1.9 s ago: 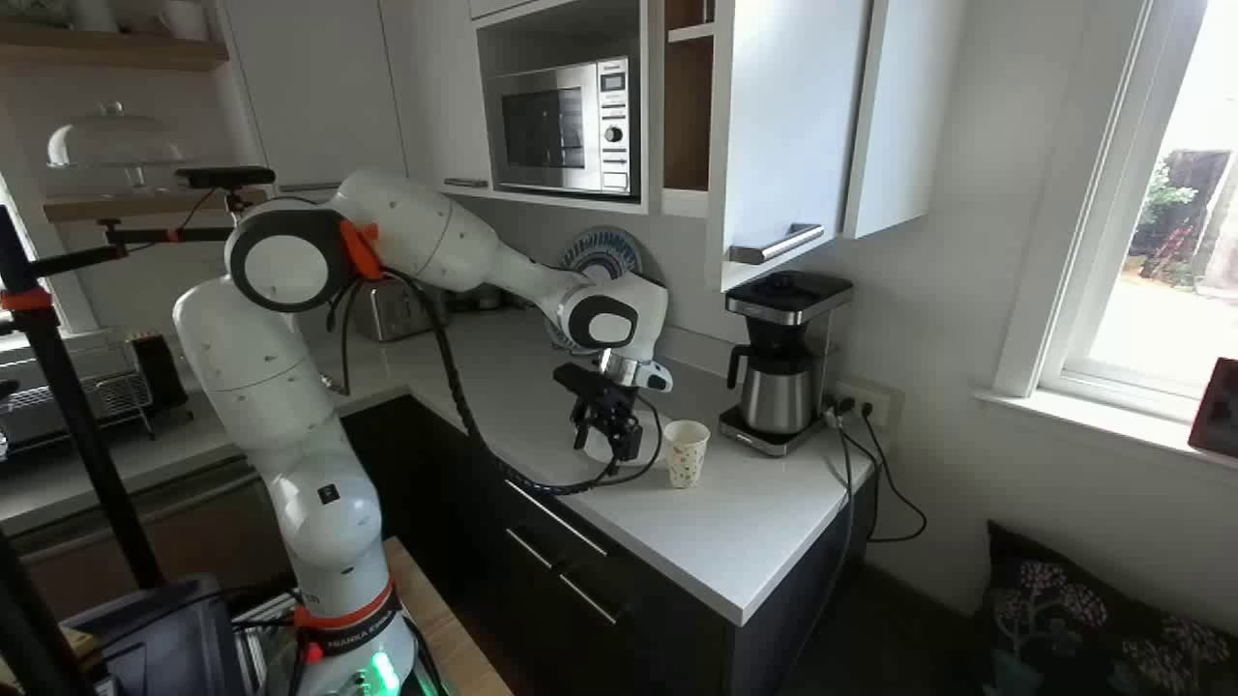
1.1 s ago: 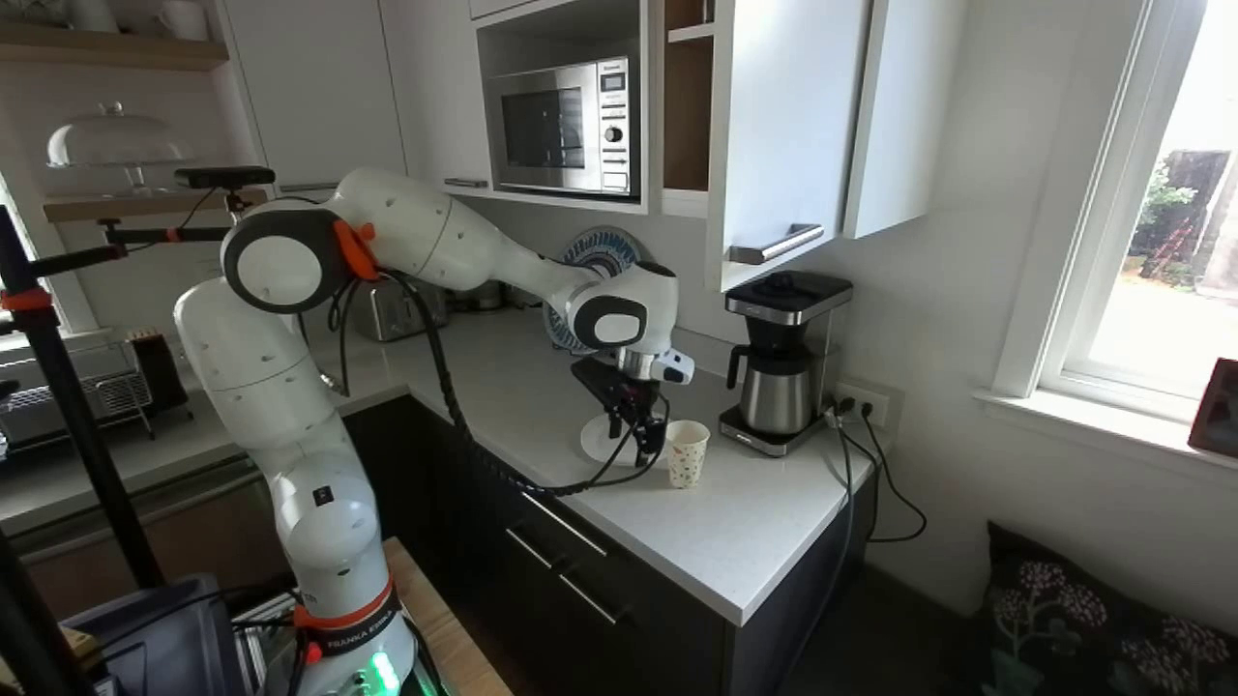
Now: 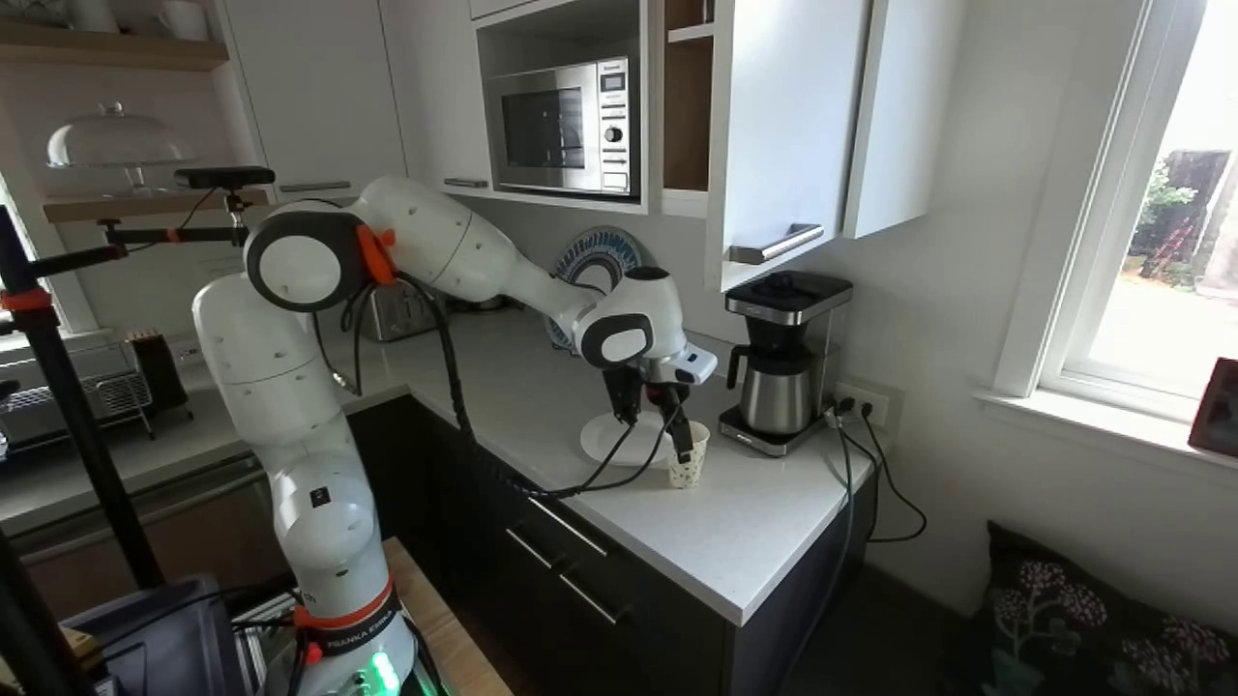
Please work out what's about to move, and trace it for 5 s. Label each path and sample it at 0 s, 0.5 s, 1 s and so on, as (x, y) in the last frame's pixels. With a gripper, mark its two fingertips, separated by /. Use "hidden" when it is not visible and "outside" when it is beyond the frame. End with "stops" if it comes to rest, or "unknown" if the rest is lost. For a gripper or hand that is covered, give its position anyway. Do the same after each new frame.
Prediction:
patterned paper cup: (685, 454) (685, 454) (685, 441) (685, 426) (673, 377) (670, 364) (679, 340) (681, 278) (683, 215) (682, 190) (677, 194)
gripper: (685, 462)/(672, 434) (686, 470)/(678, 446) (684, 460)/(682, 454) (688, 438)/(688, 437) (679, 373)/(678, 372) (676, 361)/(675, 360) (685, 333)/(685, 332) (691, 264)/(690, 263) (690, 208)/(689, 207) (693, 177)/(692, 177) (679, 188)/(678, 187)

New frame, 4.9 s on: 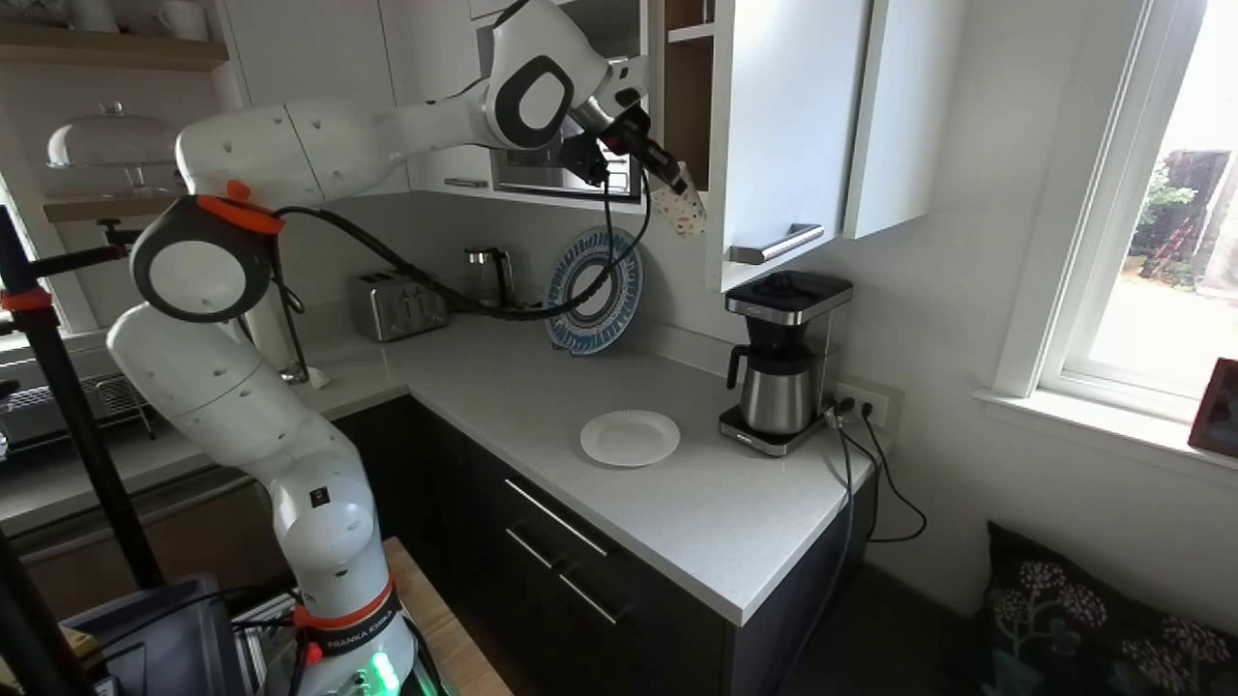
patterned paper cup: (679, 201) (670, 174) (680, 159) (692, 145) (703, 134) (707, 141) (712, 147) (725, 151) stops
gripper: (684, 191)/(683, 190) (673, 160)/(672, 160) (676, 142)/(675, 141) (699, 130)/(698, 129) (707, 130)/(707, 128) (704, 144)/(703, 142) (717, 152)/(714, 145) (739, 151)/(729, 133) (739, 145)/(724, 126) (753, 143)/(743, 132) (750, 134)/(750, 133)

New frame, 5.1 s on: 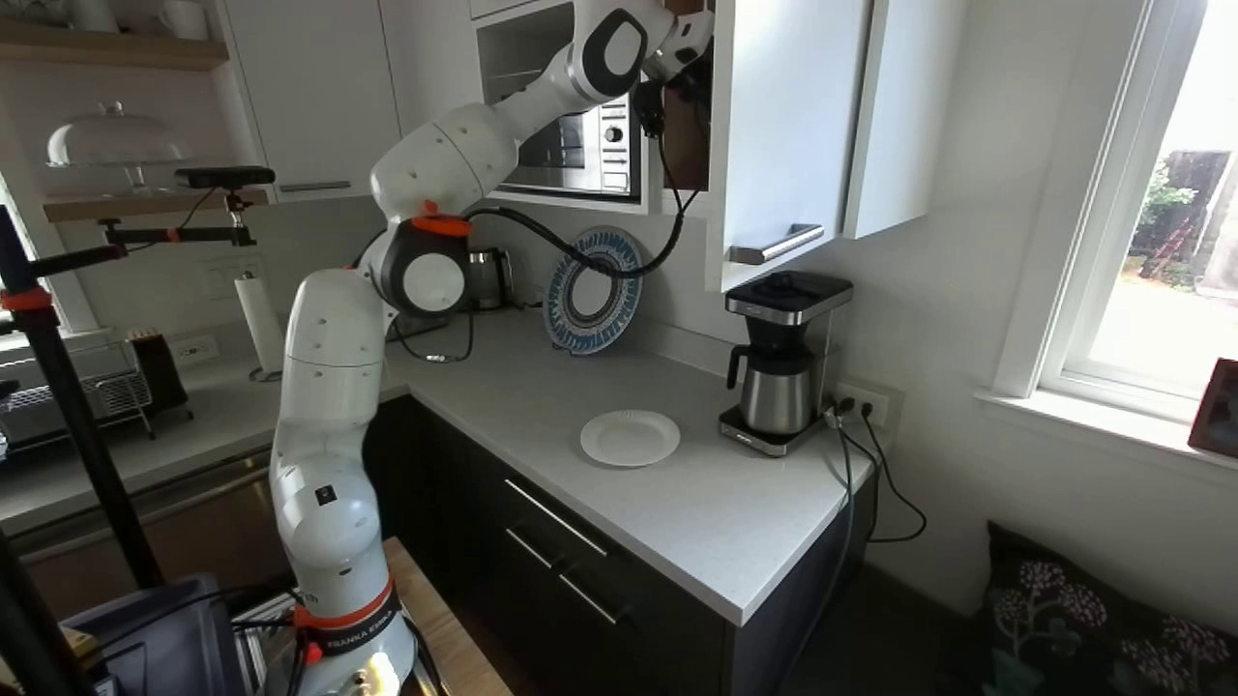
gripper: (750, 132)/(749, 131) (746, 132)/(745, 131) (744, 133)/(734, 121) (725, 126)/(711, 107) (702, 177)/(688, 150) (672, 250)/(654, 219) (643, 352)/(623, 318) (638, 377)/(620, 343) (637, 393)/(619, 356) (640, 427)/(620, 390) (652, 450)/(630, 413)

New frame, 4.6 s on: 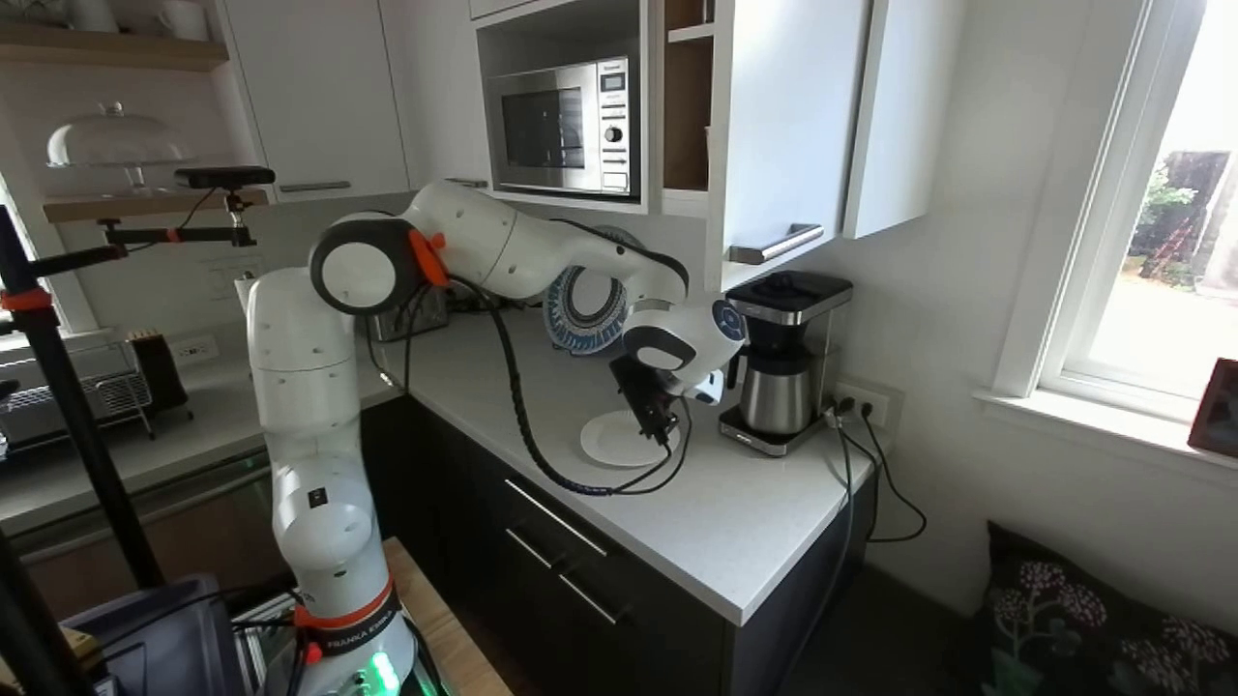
white plate: (629, 439) (629, 439) (629, 439) (629, 439) (629, 439) (629, 437) (628, 433) (627, 429) (631, 402) (636, 359) (629, 329)
gripper: (642, 433)/(622, 396) (654, 453)/(632, 416) (662, 460)/(639, 425) (663, 467)/(640, 433) (663, 467)/(640, 433) (661, 463)/(645, 437) (653, 456)/(649, 449) (653, 446)/(652, 446) (651, 404)/(650, 404) (650, 352)/(650, 352) (649, 322)/(648, 322)

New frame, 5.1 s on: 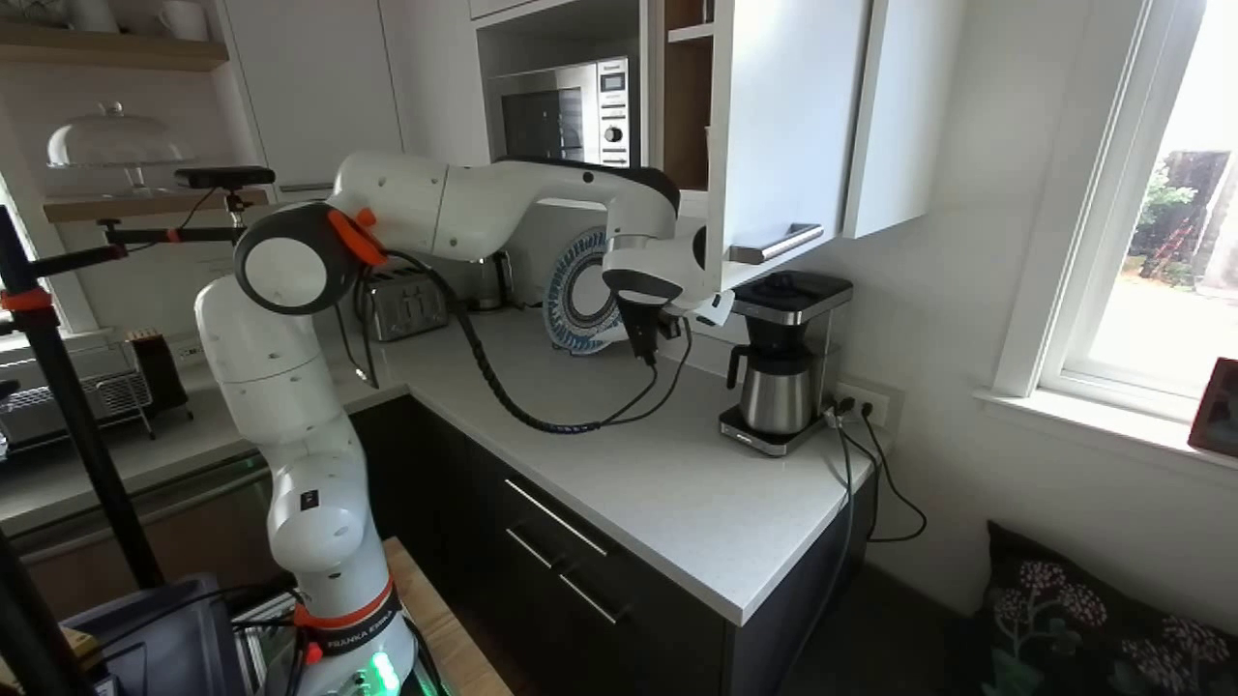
white plate: (627, 327) (630, 307) (633, 287) (637, 269) (640, 261) (648, 204) (655, 157) (656, 109) (660, 65) (674, 71) (693, 93)
gripper: (650, 320)/(650, 320) (645, 299)/(645, 299) (636, 277)/(636, 277) (633, 260)/(633, 260) (635, 254)/(635, 254) (638, 195)/(638, 195) (642, 149)/(642, 148) (641, 104)/(640, 103) (644, 65)/(643, 64) (678, 75)/(678, 75) (694, 90)/(694, 89)

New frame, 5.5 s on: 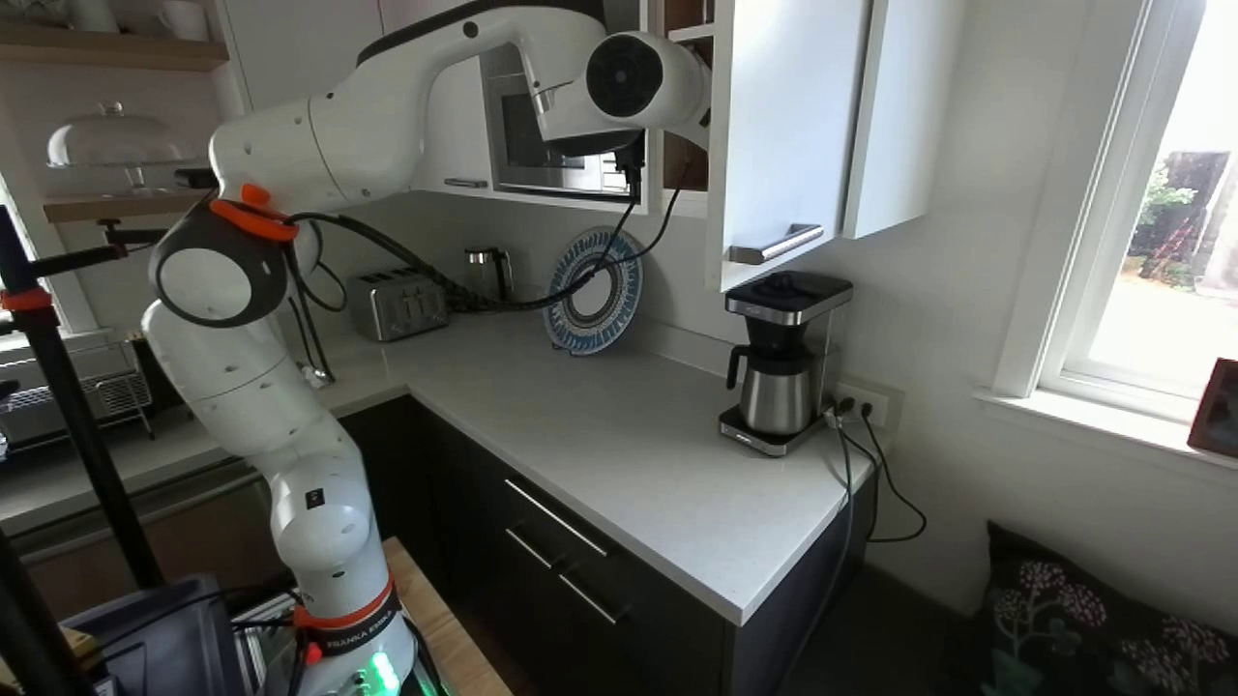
white plate: (710, 108) (726, 114) (734, 120) stops
gripper: (712, 100)/(711, 100) (730, 106)/(730, 106) (737, 109)/(737, 108) (739, 118)/(739, 109) (739, 123)/(737, 80) (739, 128)/(733, 70) (732, 135)/(719, 82) (676, 158)/(655, 118) (641, 148)/(612, 115) (624, 145)/(585, 120) (605, 124)/(558, 122)

